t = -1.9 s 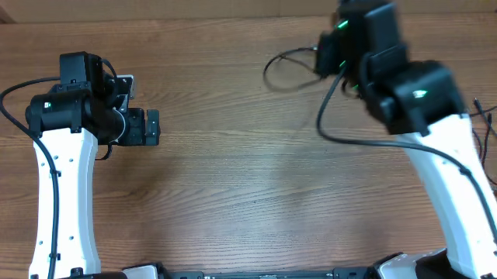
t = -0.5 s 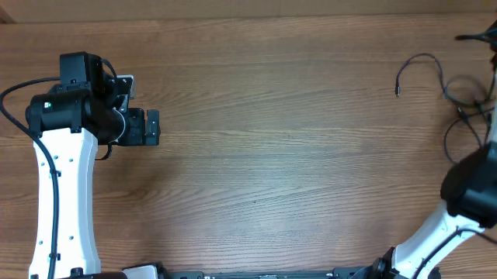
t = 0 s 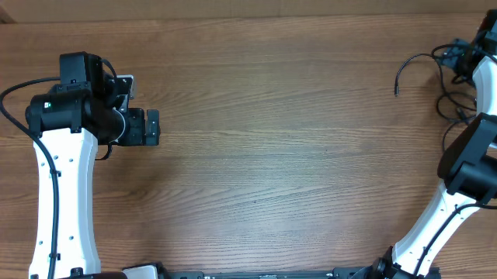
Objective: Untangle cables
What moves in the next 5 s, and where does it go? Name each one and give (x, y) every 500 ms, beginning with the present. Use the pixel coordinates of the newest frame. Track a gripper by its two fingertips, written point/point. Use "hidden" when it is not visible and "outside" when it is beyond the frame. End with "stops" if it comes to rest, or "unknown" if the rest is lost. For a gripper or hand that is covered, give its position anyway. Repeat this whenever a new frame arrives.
robot's left gripper: (116, 133)/(159, 132) (116, 133)/(159, 132) (116, 133)/(159, 131) (116, 133)/(159, 132) (116, 133)/(159, 132) (116, 133)/(159, 132) (105, 132)/(152, 132) (110, 128)/(159, 133) (127, 132)/(174, 136) (129, 139)/(174, 144) (128, 152)/(170, 154)
robot's right gripper: (449, 56)/(475, 71) (453, 45)/(487, 65) (484, 18)/outside (384, 73)/(423, 91) (371, 75)/(409, 91) stops

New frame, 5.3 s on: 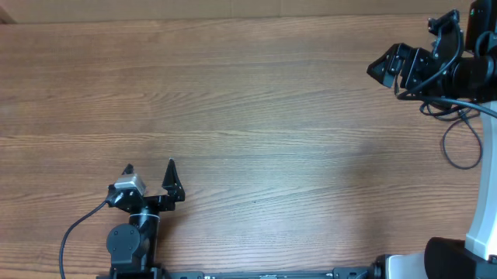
robot's right gripper: (370, 75)/(409, 91) (370, 75)/(409, 91) (370, 75)/(409, 91) (370, 75)/(409, 91) (370, 77)/(409, 93) (326, 67)/(366, 71) (294, 100)/(327, 98) (302, 135)/(333, 125) (320, 160)/(351, 150) (334, 163)/(368, 157) (347, 162)/(387, 152)

